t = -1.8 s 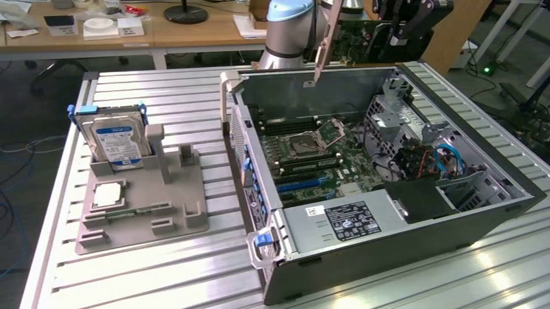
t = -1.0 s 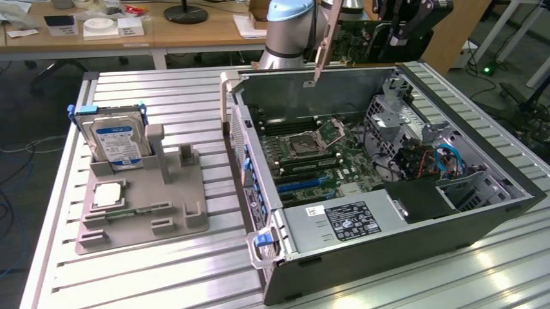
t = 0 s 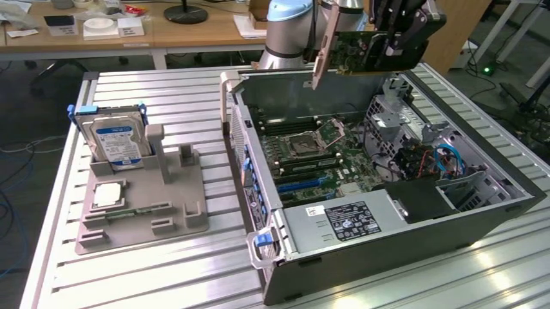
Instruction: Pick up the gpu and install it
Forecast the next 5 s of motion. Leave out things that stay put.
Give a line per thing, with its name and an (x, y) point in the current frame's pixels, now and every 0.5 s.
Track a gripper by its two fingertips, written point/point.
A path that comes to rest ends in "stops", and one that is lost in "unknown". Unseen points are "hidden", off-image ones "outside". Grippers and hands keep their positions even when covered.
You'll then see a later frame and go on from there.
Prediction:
graphics card: (372, 52) (370, 58) (367, 64) (366, 69) (364, 74) (361, 79) (359, 83) (356, 88) (352, 92) (349, 96) (346, 100)
gripper: (375, 61)/(381, 68) (373, 66)/(378, 73) (371, 71)/(376, 79) (368, 77)/(374, 84) (366, 81)/(372, 89) (364, 86)/(369, 94) (360, 90)/(365, 98) (357, 95)/(362, 102) (353, 98)/(358, 106) (350, 102)/(355, 109) (348, 106)/(353, 113)

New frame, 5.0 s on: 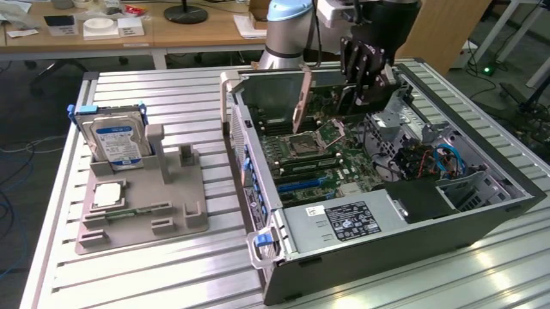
graphics card: (346, 100) (342, 103) (338, 107) (334, 112) (330, 116) (327, 121) (324, 125) (321, 130) (318, 134) (317, 138) (316, 142)
gripper: (348, 106)/(353, 113) (346, 109)/(350, 116) (340, 112)/(345, 119) (336, 117)/(341, 124) (336, 121)/(339, 128) (331, 125)/(334, 133) (328, 129)/(331, 137) (325, 133)/(328, 141) (322, 137)/(325, 145) (322, 143)/(326, 151) (322, 148)/(325, 155)

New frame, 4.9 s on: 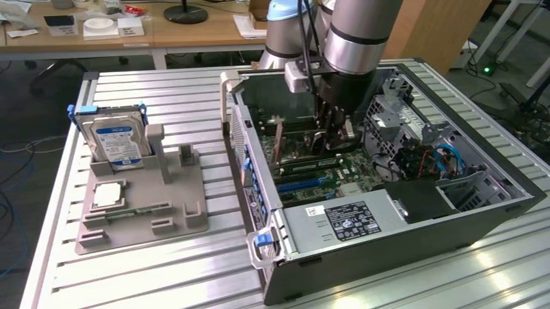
graphics card: (316, 142) (315, 145) (313, 149) (312, 154) (310, 158) (309, 162) (308, 164) (307, 165) stops
gripper: (322, 147)/(325, 154) (320, 150)/(323, 158) (317, 154)/(320, 162) (317, 159)/(320, 167) (313, 163)/(316, 171) (312, 166)/(315, 174) (310, 169)/(312, 177) (310, 169)/(312, 177) (309, 171)/(311, 179) stops

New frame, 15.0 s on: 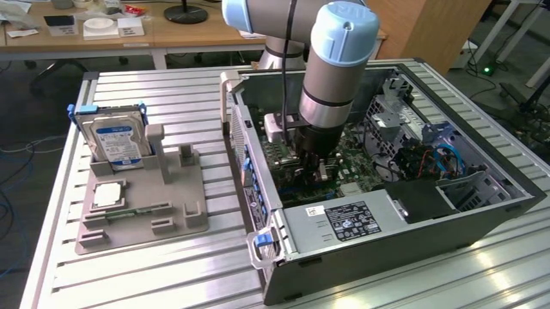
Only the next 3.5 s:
gripper: (302, 181)/(304, 188) (301, 181)/(304, 188) (302, 177)/(306, 188) (304, 173)/(308, 183) (306, 168)/(310, 179) (308, 164)/(312, 174) (310, 161)/(314, 171) (311, 163)/(313, 168)

